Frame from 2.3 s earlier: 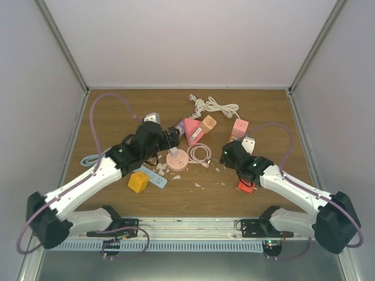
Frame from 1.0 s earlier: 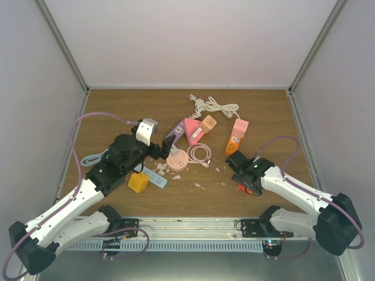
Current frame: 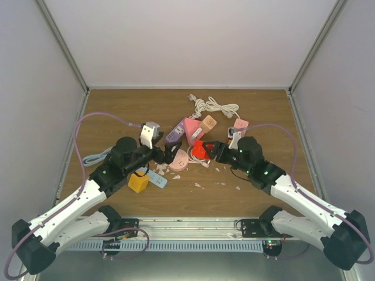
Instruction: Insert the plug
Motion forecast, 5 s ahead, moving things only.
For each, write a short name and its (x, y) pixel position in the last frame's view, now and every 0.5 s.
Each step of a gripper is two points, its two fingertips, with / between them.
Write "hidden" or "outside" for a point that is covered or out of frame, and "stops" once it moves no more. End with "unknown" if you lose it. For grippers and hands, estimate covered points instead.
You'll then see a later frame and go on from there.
red cube plug: (201, 150) (193, 142) (188, 139) (188, 139) (182, 146) (178, 155) (178, 160) (179, 162) (181, 163) (185, 163) (184, 161)
robot's left gripper: (163, 133)/(181, 142) (174, 134)/(186, 144) (179, 134)/(187, 139) (182, 136)/(187, 140) (167, 145)/(175, 143) (169, 158)/(176, 157) (170, 163)/(177, 163) (169, 163)/(176, 163) (158, 155)/(173, 155) (129, 140)/(149, 145) (120, 144)/(142, 148)
robot's right gripper: (204, 144)/(213, 146) (196, 134)/(200, 130) (194, 134)/(197, 130) (193, 135)/(196, 129) (195, 143)/(209, 132) (184, 168)/(195, 148) (174, 170)/(184, 151) (174, 169)/(181, 153) (176, 168)/(183, 155) (182, 166)/(193, 158) (181, 168)/(192, 161)

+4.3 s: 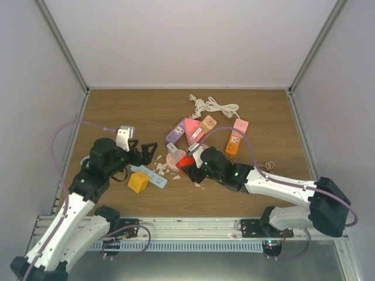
red cube plug: (185, 164) (184, 162) (183, 160) (182, 158) (182, 157) (181, 157) (181, 157) (179, 158) (180, 158) (179, 157) (177, 155)
robot's left gripper: (138, 141)/(156, 144) (122, 143)/(143, 148) stops
robot's right gripper: (182, 168)/(192, 158) (181, 167)/(192, 160) (179, 162)/(189, 155) (179, 160)/(188, 153) (178, 159)/(188, 152) (177, 159)/(188, 153) (176, 159)/(188, 153) (175, 161)/(187, 154) stops

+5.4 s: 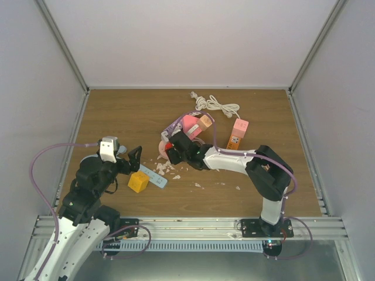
red cube plug: (173, 150) (182, 156) stops
yellow cube plug: (138, 182) (138, 182) (138, 182) (138, 182) (138, 182) (138, 182) (138, 182) (139, 181) (139, 179) (141, 177) (158, 163)
round pink socket: (169, 150) (180, 157) stops
robot's left gripper: (119, 144)/(141, 147) (119, 144)/(141, 147) (119, 144)/(141, 147) (119, 144)/(141, 147) (119, 144)/(141, 147) (123, 144)/(144, 145) (126, 164)/(144, 155) (123, 186)/(139, 171) (131, 187)/(140, 175) (131, 182)/(139, 172) (149, 162)/(157, 159)
robot's right gripper: (169, 153)/(180, 147) (179, 160)/(191, 153) (181, 165)/(195, 155) (178, 161)/(191, 153) (179, 160)/(189, 153) (177, 159)/(190, 151) (172, 147)/(190, 136) (174, 154)/(191, 144) (173, 153)/(190, 144) (173, 154)/(190, 146) (172, 165)/(185, 154)

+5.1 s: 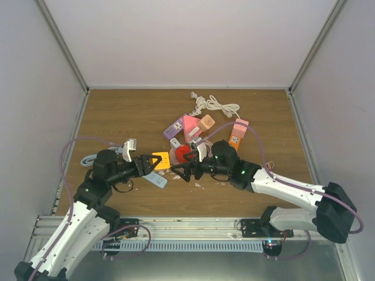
yellow cube plug: (161, 161) (164, 162) (165, 164) (164, 164) (172, 160) (175, 161) (176, 162) (176, 161) (161, 156) (154, 157) (151, 160)
robot's left gripper: (153, 160)/(160, 158) (158, 159)/(164, 159) (160, 161)/(165, 161) (155, 160)/(164, 159) (149, 138)/(164, 150) (167, 151)/(178, 171) (170, 157)/(177, 171) (170, 155)/(177, 168) (150, 152)/(163, 158) (142, 161)/(156, 163) (140, 163)/(153, 163)
robot's right gripper: (172, 168)/(183, 157) (173, 173)/(180, 155) (167, 176)/(169, 156) (165, 175)/(163, 158) (176, 167)/(173, 153) (179, 171)/(176, 158) (181, 173)/(177, 159) (183, 170)/(180, 154) (184, 143)/(191, 133) (170, 175)/(177, 166) (159, 201)/(162, 195)

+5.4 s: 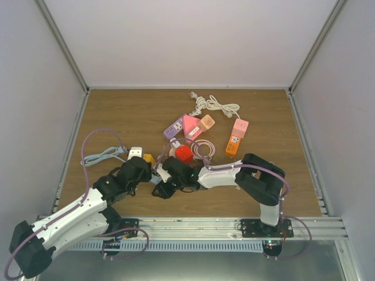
yellow cube plug: (148, 162) (149, 162) (149, 161) (149, 159) hidden hidden hidden hidden hidden hidden (153, 156)
light blue power strip: (149, 174) (153, 168) (153, 166) (154, 166) (154, 166) (155, 165) (156, 164) stops
robot's left gripper: (136, 164)/(150, 164) (138, 163)/(152, 164) (139, 160)/(153, 162) (139, 159)/(153, 159) (141, 158)/(154, 159) (141, 159)/(155, 159) (145, 157)/(159, 157) (142, 156)/(165, 156) (143, 153)/(164, 155) (144, 157)/(159, 158) (145, 153)/(158, 155)
robot's right gripper: (153, 194)/(157, 189) (161, 183)/(166, 180) (163, 180)/(168, 177) (164, 171)/(169, 167) (166, 172)/(172, 168) (168, 164)/(175, 162) (166, 161)/(174, 159) (171, 156)/(180, 154) (180, 160)/(189, 156) (184, 162)/(194, 158) (185, 161)/(195, 157)

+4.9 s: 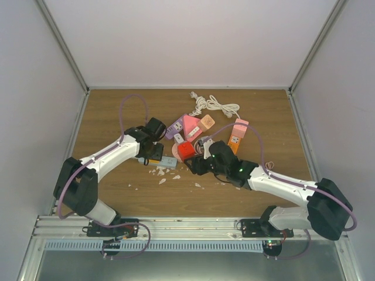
white charger plug: hidden hidden hidden hidden hidden (251, 172) (251, 172) (251, 172) (249, 171) (236, 155) (211, 147)
robot's left gripper: (144, 153)/(158, 155) (146, 157)/(160, 159) (146, 158)/(160, 160) (145, 157)/(159, 158) (142, 156)/(158, 158) (131, 141)/(155, 143) (129, 136)/(152, 141) (132, 133)/(155, 139) (138, 134)/(161, 142) (139, 135)/(161, 143) (163, 146)/(176, 152)
robot's right gripper: (185, 161)/(195, 157) (185, 160)/(195, 157) (186, 161)/(196, 157) (188, 158)/(199, 155) (200, 157)/(213, 155) (222, 141)/(239, 143) (248, 153)/(263, 160) (249, 165)/(262, 174) (248, 167)/(256, 173) (238, 150)/(245, 157) (209, 140)/(216, 145)

